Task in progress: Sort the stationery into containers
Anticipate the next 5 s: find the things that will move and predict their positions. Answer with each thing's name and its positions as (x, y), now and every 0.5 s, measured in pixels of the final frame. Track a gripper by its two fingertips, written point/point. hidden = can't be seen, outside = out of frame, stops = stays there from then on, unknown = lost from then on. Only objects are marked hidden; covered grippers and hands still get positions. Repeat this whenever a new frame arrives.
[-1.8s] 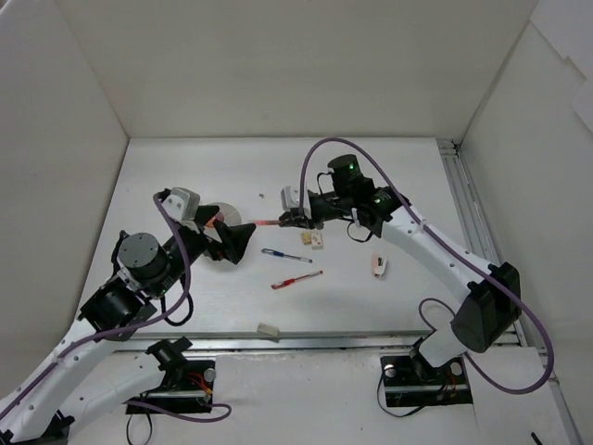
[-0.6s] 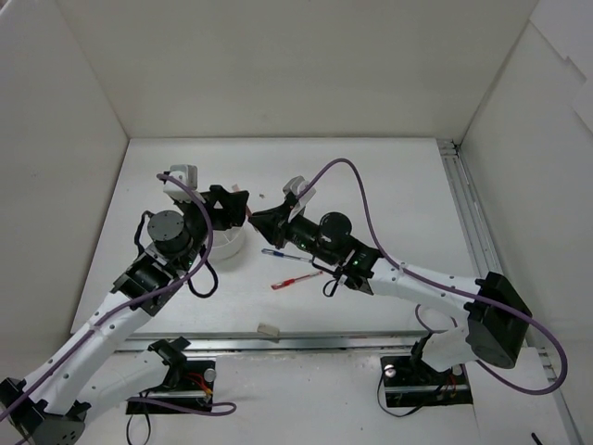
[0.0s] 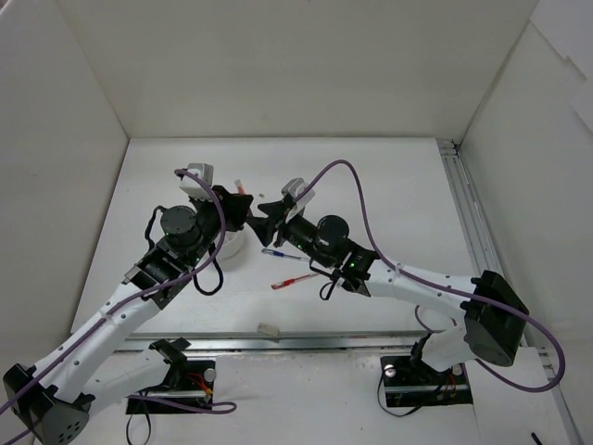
orange highlighter: (245, 199) (190, 189) hidden hidden (196, 218) (196, 218) (196, 218) (196, 218) (196, 218) hidden hidden
red pen: (296, 279) (296, 279) (296, 279) (296, 279) (296, 279) (296, 279) (296, 279) (298, 286) (280, 267) (262, 250) (246, 239)
robot's left gripper: (248, 195)/(249, 195) (195, 186)/(197, 186) (190, 195)/(191, 195) (191, 202)/(192, 202) (171, 209)/(202, 199) (176, 226)/(206, 219) (183, 244)/(212, 237) (182, 246)/(211, 239) (207, 242)/(234, 240) (236, 237)/(261, 237) (254, 225)/(255, 225)
robot's right gripper: (247, 216)/(256, 207) (269, 234)/(295, 211) (300, 224)/(331, 207) (322, 230)/(353, 217) (312, 252)/(338, 229) (300, 295)/(305, 265) (294, 292)/(296, 272) (294, 287)/(294, 286) (280, 260)/(280, 259) (264, 251)/(264, 250) (256, 251)/(261, 245)

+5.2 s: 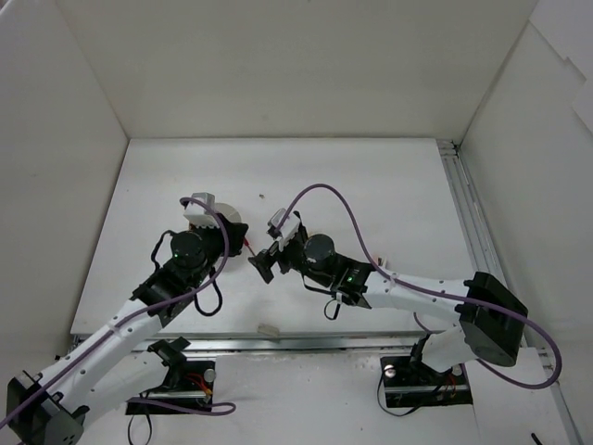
red pen: (241, 235) (208, 224) (199, 226) (203, 230) (206, 233) (206, 233) (206, 233) (206, 233) (206, 233) (206, 233) (201, 236)
blue pen: hidden (286, 256) (286, 256) (286, 256) (286, 256) (285, 259) (285, 259) (286, 248) (290, 241) (294, 242) (298, 241)
robot's left gripper: (243, 223)/(244, 223) (188, 213)/(189, 213) (188, 212)/(189, 211) (170, 227)/(201, 215) (175, 232)/(206, 222) (160, 244)/(187, 224) (164, 237)/(185, 216) (174, 227)/(185, 216) (179, 218)/(184, 212) (183, 218)/(185, 215) (185, 218)/(185, 217)
robot's right gripper: (250, 257)/(272, 231) (285, 242)/(316, 227) (298, 237)/(330, 223) (286, 249)/(308, 225) (285, 271)/(299, 251) (291, 267)/(296, 260) (294, 266)/(294, 266) (295, 254)/(296, 254) (301, 253)/(301, 252) (305, 253)/(305, 253) (309, 253)/(310, 253)

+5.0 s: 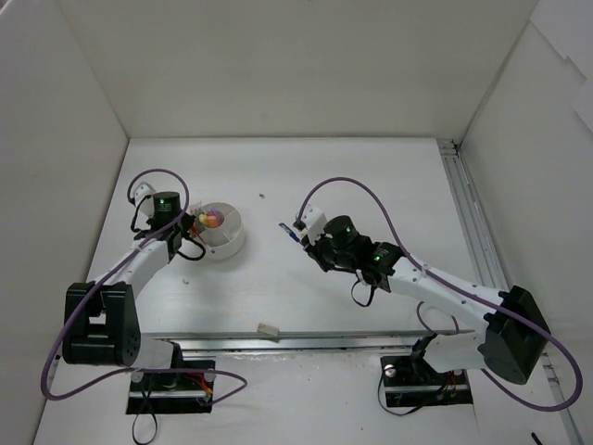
red pen: (200, 236) (197, 231) (194, 226) hidden hidden hidden (188, 265) stops
blue pen: (298, 241) (299, 240) (300, 239) (301, 238) (302, 238) (297, 241) (284, 244) (249, 236) (241, 228) (205, 229) (199, 229)
robot's left gripper: (184, 218)/(185, 217) (180, 208)/(181, 207) (179, 196)/(180, 196) (180, 192)/(181, 192) (186, 213)/(192, 209) (174, 206)/(190, 193) (195, 223)/(225, 215) (238, 230)/(260, 228) (249, 224)/(249, 224) (197, 218)/(198, 218) (189, 224)/(190, 223)
robot's right gripper: (309, 253)/(310, 253) (311, 254)/(311, 253) (312, 253)/(312, 252) (313, 251)/(313, 251) (313, 251)/(314, 251) (314, 252)/(315, 252) (303, 258)/(303, 257) (265, 250)/(266, 250) (257, 244)/(258, 243) (259, 253)/(283, 230) (275, 252)/(300, 230)

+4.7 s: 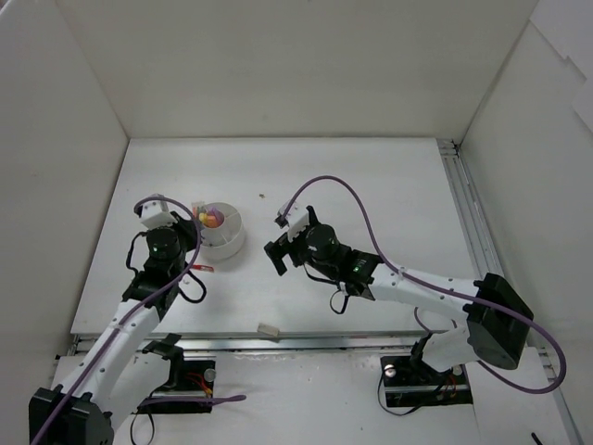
robot's left gripper: (189, 222)/(190, 221) (188, 225)/(191, 224) (156, 267)/(176, 240) (153, 278)/(170, 249) (166, 246)/(181, 222) (180, 233)/(188, 222) (179, 229)/(186, 219) (184, 225)/(187, 220) (189, 235)/(190, 233) (178, 232)/(187, 223) (184, 207)/(197, 198)
robot's right gripper: (268, 251)/(292, 228) (277, 252)/(302, 230) (281, 254)/(306, 232) (282, 256)/(308, 234) (284, 256)/(309, 235) (286, 256)/(312, 235) (287, 257)/(313, 236) (288, 258)/(314, 237) (287, 260)/(312, 239) (287, 262)/(312, 241) (296, 262)/(322, 241)

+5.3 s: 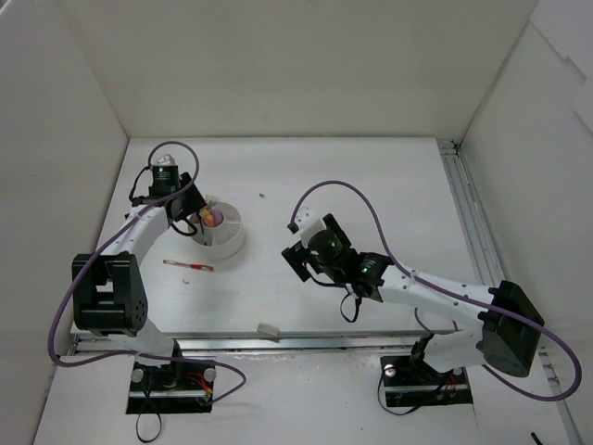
orange highlighter: (203, 210) (207, 207) (204, 221) (208, 231) (208, 233) hidden hidden hidden (208, 233) stops
blue pen: (201, 224) (200, 221) (198, 224) (209, 205) (238, 191) (244, 198) (249, 205) (243, 214) stops
robot's left gripper: (192, 209)/(202, 203) (197, 209)/(198, 208) (187, 214)/(188, 213) (211, 185)/(213, 185) (252, 177)/(254, 178) (262, 181)/(263, 182) (256, 193)/(258, 193) (241, 183)/(264, 193) (203, 202)/(235, 199) (161, 287)/(182, 260) (169, 275)/(184, 254)
robot's right gripper: (298, 259)/(324, 238) (298, 257)/(325, 236) (298, 255)/(325, 235) (297, 255)/(324, 234) (305, 254)/(333, 233) (311, 251)/(338, 229) (311, 252)/(337, 230) (308, 253)/(334, 231) (303, 255)/(329, 232) (304, 257)/(331, 236) (311, 257)/(338, 236)

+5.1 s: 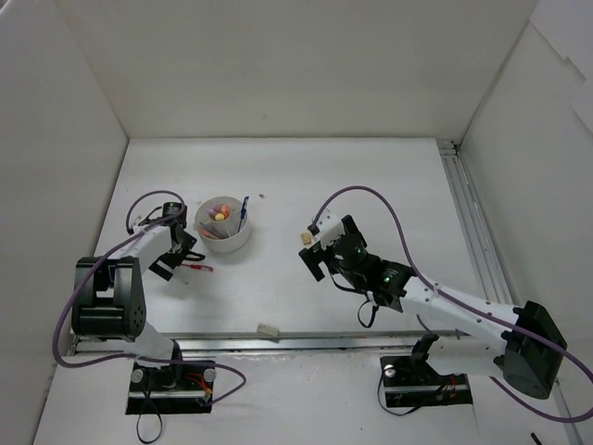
red pen: (188, 265) (188, 265) (206, 259) (225, 253) (238, 248) (238, 245) (237, 245) hidden hidden hidden hidden
robot's left gripper: (171, 274)/(185, 253) (184, 262)/(184, 262) (200, 254)/(200, 254) (223, 245)/(223, 244) (235, 236)/(235, 236) (234, 237)/(234, 237) (230, 241)/(234, 238) (196, 259)/(222, 240) (162, 282)/(187, 258) (153, 289)/(177, 264) (148, 291)/(171, 266)
robot's right gripper: (311, 257)/(338, 236) (313, 256)/(340, 236) (289, 276)/(309, 248) (250, 290)/(263, 260) (245, 280)/(262, 251) (252, 265)/(254, 263) (253, 261)/(254, 259) (275, 244)/(276, 242) (292, 212)/(292, 210) (282, 200)/(281, 199) (270, 205)/(269, 203)

